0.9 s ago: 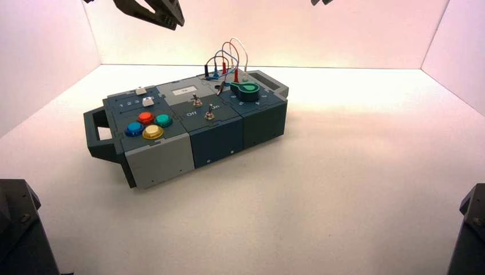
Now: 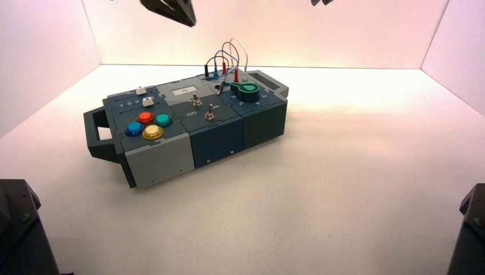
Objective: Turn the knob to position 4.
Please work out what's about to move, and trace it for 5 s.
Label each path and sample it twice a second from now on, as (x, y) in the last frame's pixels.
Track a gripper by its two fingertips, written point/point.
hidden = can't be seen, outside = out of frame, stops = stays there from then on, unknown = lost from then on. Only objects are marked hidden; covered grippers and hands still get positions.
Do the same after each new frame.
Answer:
robot's left gripper: (182, 18)/(184, 17) (210, 49)/(210, 49) (223, 63)/(224, 63) (233, 67)/(233, 67) (230, 77)/(231, 77) (227, 85)/(227, 85) (230, 89)/(230, 89) (233, 87)/(233, 87) (230, 94)/(230, 94) (237, 91)/(237, 91) (244, 89)/(244, 89)

